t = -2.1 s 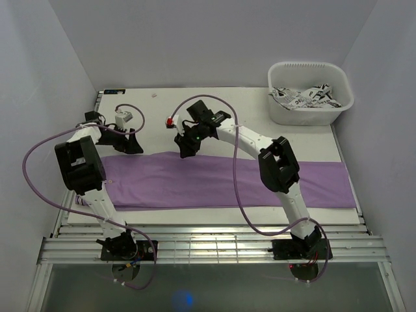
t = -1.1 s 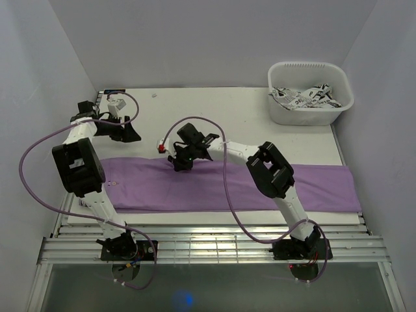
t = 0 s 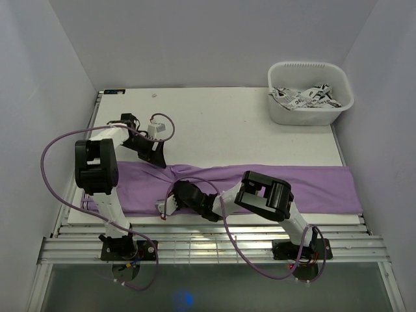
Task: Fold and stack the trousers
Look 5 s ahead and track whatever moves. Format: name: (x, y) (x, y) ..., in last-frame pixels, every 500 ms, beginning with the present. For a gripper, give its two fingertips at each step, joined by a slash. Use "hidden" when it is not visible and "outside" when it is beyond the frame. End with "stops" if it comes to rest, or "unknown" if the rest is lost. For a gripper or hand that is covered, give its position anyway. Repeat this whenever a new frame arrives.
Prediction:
purple trousers: (220, 189) (222, 189) (222, 189) (221, 188) (219, 185) (215, 181) (213, 178) (213, 173) (213, 167) stops
robot's left gripper: (157, 162)/(166, 166) (167, 166)/(167, 166) (169, 156)/(172, 160) (177, 168)/(179, 170) (173, 159)/(173, 159) (169, 135)/(174, 140) (118, 126)/(132, 130) (120, 187)/(130, 188) (119, 150)/(132, 153) (107, 139)/(125, 144) (106, 146)/(124, 151)
robot's right gripper: (176, 181)/(176, 181) (178, 182)/(178, 182) (178, 182)/(178, 182) (179, 182)/(179, 182) (178, 183)/(174, 175) (176, 182)/(174, 179) (181, 174)/(177, 156) (251, 160)/(261, 144) (294, 153)/(313, 143) (333, 171)/(352, 171) (328, 181)/(341, 182)

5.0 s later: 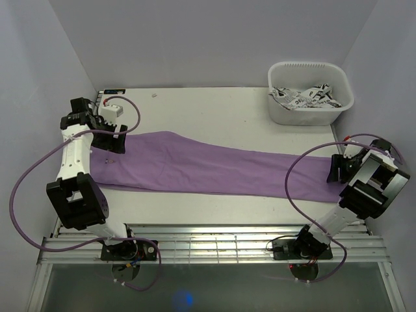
purple trousers: (213, 167) (213, 167) (213, 167) (213, 167) (213, 167) (213, 167) (209, 165) (195, 163) (181, 162) (175, 162) (173, 162)
robot's left gripper: (106, 146)/(124, 151) (111, 153)/(129, 159) (111, 150)/(129, 155) (111, 150)/(129, 155) (112, 150)/(129, 155) (112, 151)/(129, 156) (110, 154)/(127, 157) (109, 162)/(125, 162) (111, 169)/(126, 166) stops
robot's right gripper: (328, 181)/(341, 182) (324, 179)/(340, 179) (328, 180)/(345, 181) (326, 184)/(342, 184) (326, 184)/(345, 183) (331, 183)/(341, 183) (327, 177)/(327, 177) (283, 149)/(283, 149) (228, 153)/(228, 153) (198, 150)/(198, 150) (184, 159)/(184, 159)

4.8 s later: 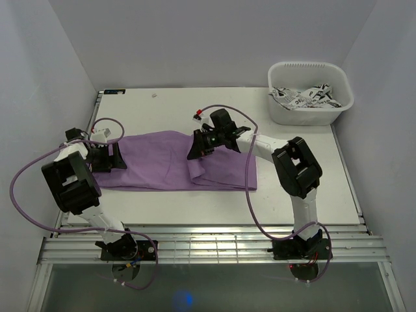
purple trousers: (174, 162) (173, 162) (173, 162) (177, 163) (178, 164) (179, 164) (179, 164) (179, 164) (185, 165) (213, 164) (205, 164)
robot's left gripper: (112, 170)/(127, 167) (112, 170)/(127, 167) (114, 170)/(129, 167) (134, 153)/(146, 153) (178, 160)/(182, 159) (183, 169)/(187, 165) (160, 147)/(169, 145) (127, 150)/(137, 144) (114, 151)/(125, 146) (120, 166)/(129, 162) (138, 169)/(144, 166)
robot's right gripper: (187, 157)/(187, 157) (181, 160)/(181, 160) (172, 158)/(183, 156) (215, 145)/(220, 142) (236, 184)/(238, 184) (254, 183)/(256, 183) (267, 171)/(276, 172) (253, 166)/(259, 169) (269, 170)/(269, 170) (296, 153)/(296, 153) (250, 135)/(250, 135)

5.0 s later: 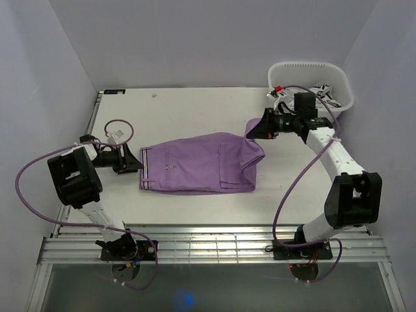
purple trousers: (203, 164) (194, 165) (190, 166) (188, 165) (186, 165) (186, 165) (185, 165) (185, 165) stops
robot's left gripper: (139, 169)/(144, 166) (147, 171)/(147, 171) (149, 172)/(149, 172) (149, 172)/(149, 172) (149, 172)/(149, 172) (149, 172)/(149, 172) (149, 172)/(149, 172) (149, 172)/(149, 172) (149, 172)/(149, 172) (122, 164)/(128, 161) (142, 153)/(144, 152)
robot's right gripper: (246, 135)/(246, 135) (200, 137)/(200, 137) (169, 153)/(170, 153) (157, 156)/(157, 156) (151, 161)/(151, 161) (148, 163)/(148, 163) (144, 164)/(144, 164) (143, 166)/(143, 166) (142, 166)/(143, 166) (141, 156)/(152, 150) (194, 161)/(198, 158)

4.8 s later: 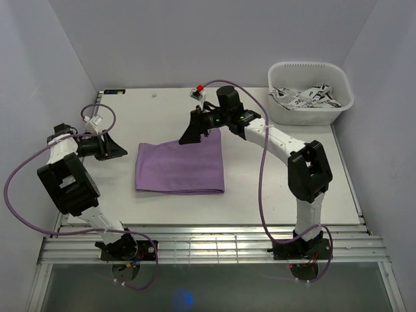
purple trousers: (181, 164) (183, 164) (183, 165) (181, 163) (178, 159) (178, 157) (167, 151) (162, 150) (159, 146) (136, 120) (127, 108)
robot's left gripper: (123, 154)/(128, 152) (156, 176)/(158, 172) (150, 162)/(152, 159) (150, 154)/(152, 150) (145, 142)/(147, 138) (152, 172)/(153, 169) (141, 168)/(142, 164) (122, 131)/(140, 131) (156, 166)/(176, 166) (135, 139)/(153, 136) (121, 122)/(138, 123)
robot's right gripper: (177, 143)/(182, 137) (201, 185)/(207, 186) (200, 173)/(205, 172) (200, 139)/(204, 141) (203, 131)/(207, 133) (195, 174)/(198, 174) (193, 166)/(197, 168) (219, 138)/(225, 133) (251, 147)/(263, 145) (254, 150)/(266, 148) (254, 153)/(266, 151)

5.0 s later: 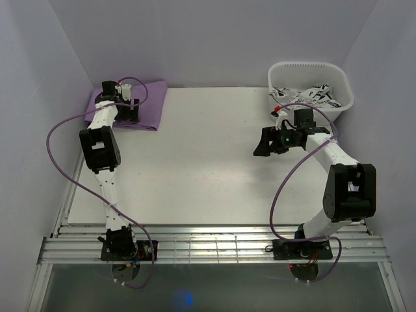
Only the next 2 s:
purple trousers: (126, 107) (126, 107) (133, 106) (137, 107) (137, 110)
robot's left gripper: (121, 122)/(137, 123) (123, 121)/(140, 123) (133, 121)/(149, 122) (136, 122)/(152, 122) (133, 116)/(151, 114)
robot's right gripper: (254, 153)/(266, 151) (253, 155)/(266, 152) (253, 155)/(266, 152) (254, 154)/(266, 152) (260, 138)/(273, 135)

